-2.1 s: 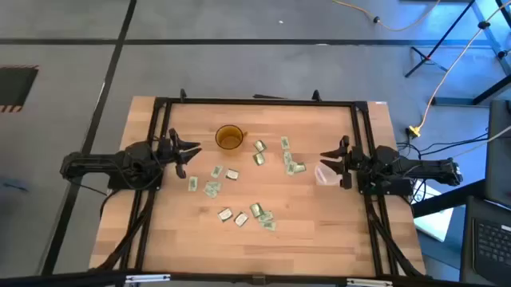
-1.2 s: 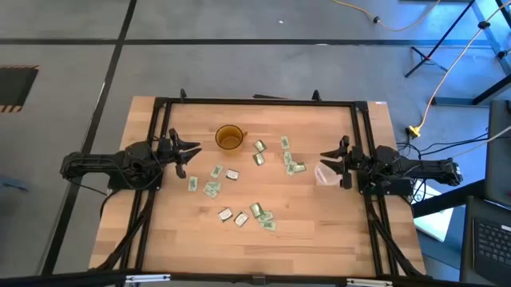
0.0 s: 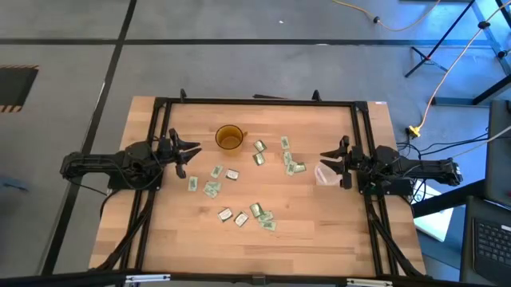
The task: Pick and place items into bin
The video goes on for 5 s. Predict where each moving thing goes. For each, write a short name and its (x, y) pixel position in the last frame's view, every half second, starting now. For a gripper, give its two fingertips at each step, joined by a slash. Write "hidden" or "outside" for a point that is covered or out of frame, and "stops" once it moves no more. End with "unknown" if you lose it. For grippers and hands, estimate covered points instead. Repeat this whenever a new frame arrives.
green and white sachet: (299, 167) (299, 167) (299, 167) (299, 167) (299, 167) (299, 167) hidden hidden hidden (315, 163) (319, 169)
robot's right gripper: (321, 161)/(321, 155) (321, 161)/(321, 155) (321, 160)/(321, 155) (322, 154)/(322, 149) (299, 155)/(301, 150) (300, 162)/(302, 158) (301, 166)/(304, 162) (303, 166)/(304, 164) (305, 162)/(305, 162) (321, 163)/(321, 163) (334, 172)/(334, 171)

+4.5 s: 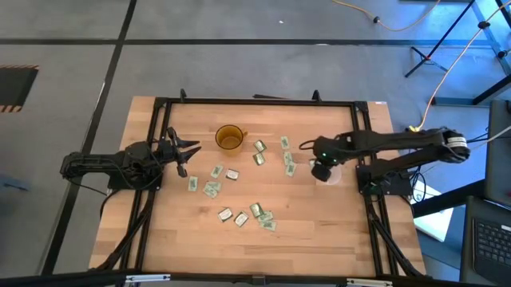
green and white sachet: (315, 163) (319, 169) (322, 174) hidden (325, 177) (325, 177) (325, 177) (325, 177) (325, 177) (325, 177) hidden
robot's right gripper: (321, 163)/(321, 163) (334, 172)/(334, 171) (332, 173)/(333, 172) (331, 173)/(333, 171) (298, 169)/(300, 166) (295, 167)/(295, 165) (295, 167)/(296, 166) (297, 168)/(297, 167) (301, 165)/(301, 165) (328, 167)/(328, 167) (331, 174)/(331, 174)

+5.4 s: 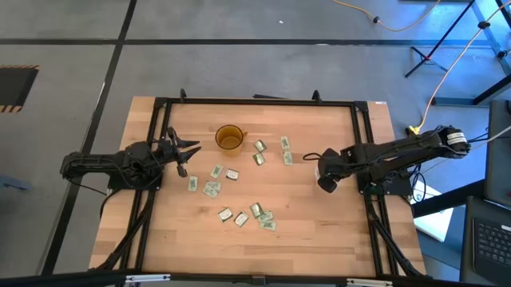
green sachet: (287, 158) (287, 158) (287, 158) hidden hidden hidden hidden hidden (321, 173) stops
robot's right gripper: (331, 174)/(331, 174) (328, 174)/(330, 171) (296, 163)/(297, 159) (290, 167)/(291, 163) (289, 165)/(290, 162) (290, 164)/(290, 164) (292, 161)/(292, 161) (325, 167)/(325, 167) (330, 174)/(330, 174) (329, 179)/(330, 179) (318, 174)/(319, 171)

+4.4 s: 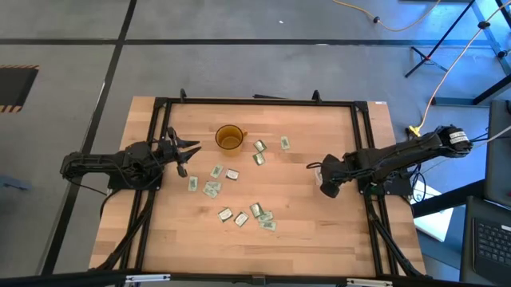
robot's right gripper: (330, 179)/(330, 179) (325, 177)/(326, 175) (298, 153)/(299, 151) (289, 145)/(291, 143) (287, 148)/(288, 146) (289, 149)/(289, 149) (292, 144)/(292, 144) (328, 165)/(328, 165) (330, 178)/(330, 178) (328, 178)/(328, 178) (313, 177)/(315, 175)

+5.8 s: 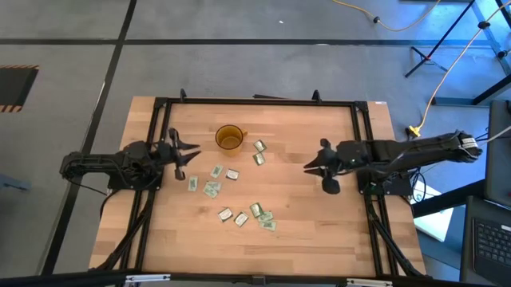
green sachet: (192, 183) (192, 183) (192, 183) (192, 183) (192, 183) hidden hidden hidden hidden hidden (249, 162)
robot's left gripper: (201, 148)/(202, 153) (205, 159)/(206, 163) (195, 175)/(196, 178) (191, 177)/(192, 180) (191, 178)/(192, 180) (192, 179)/(192, 179) (195, 176)/(195, 181) (197, 182)/(197, 185) (199, 183)/(199, 184) (223, 178)/(223, 178) (251, 156)/(251, 156)
robot's right gripper: (304, 172)/(304, 168) (303, 171)/(303, 167) (303, 171)/(303, 167) (303, 171)/(303, 167) (304, 171)/(303, 167) (304, 171)/(303, 167) (304, 171)/(304, 168) (304, 171)/(304, 168) (304, 172)/(304, 168) (301, 171)/(301, 168) (280, 173)/(280, 169)

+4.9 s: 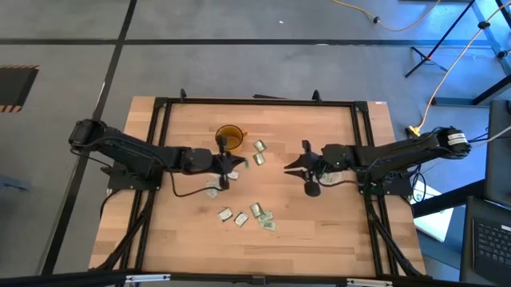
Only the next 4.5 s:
green sachet: (247, 163) (260, 160) (263, 156) (264, 155) (264, 154) (271, 155) (306, 171) (319, 173) (323, 173) (323, 173)
robot's left gripper: (247, 158)/(247, 158) (261, 156)/(261, 156) (263, 151)/(263, 151) (263, 149)/(263, 149) (262, 149)/(262, 149) (251, 139)/(253, 143) (241, 156)/(243, 160) (236, 177)/(236, 180) (233, 179)/(233, 182) (233, 179)/(233, 182)
robot's right gripper: (284, 173)/(284, 169) (273, 168)/(274, 160) (268, 167)/(269, 158) (267, 161)/(269, 153) (268, 157)/(268, 157) (270, 157)/(270, 157) (310, 177)/(310, 177) (332, 180)/(332, 180) stops

